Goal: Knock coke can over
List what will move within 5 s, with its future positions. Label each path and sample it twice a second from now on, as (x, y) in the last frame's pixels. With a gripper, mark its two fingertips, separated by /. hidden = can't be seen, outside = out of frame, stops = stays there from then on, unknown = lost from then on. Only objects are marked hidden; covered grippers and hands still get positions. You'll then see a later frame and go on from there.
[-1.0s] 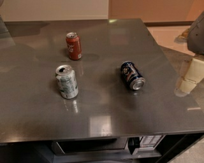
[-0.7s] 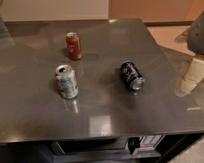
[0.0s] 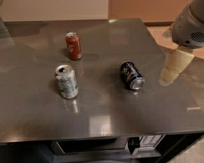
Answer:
robot gripper: (164, 84)/(164, 35) (135, 72)/(139, 31) (112, 66)/(119, 30) (94, 62)/(102, 30) (82, 59)/(89, 30) (73, 53)/(78, 30) (67, 50)/(71, 30) (68, 50)/(72, 32) (69, 50)/(73, 34) (71, 47)/(73, 38) (73, 45)/(75, 37)

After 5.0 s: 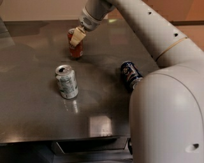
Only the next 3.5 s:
red coke can: (75, 43) (82, 42) (91, 44) (102, 47) (107, 53) (109, 55) (109, 57) (110, 57)
robot gripper: (73, 45)/(75, 37) (81, 44)/(82, 35) (90, 46)/(91, 37) (101, 50)/(102, 41) (107, 56)/(107, 46) (108, 59)/(108, 49) (108, 61)/(109, 51) (108, 62)/(109, 52)

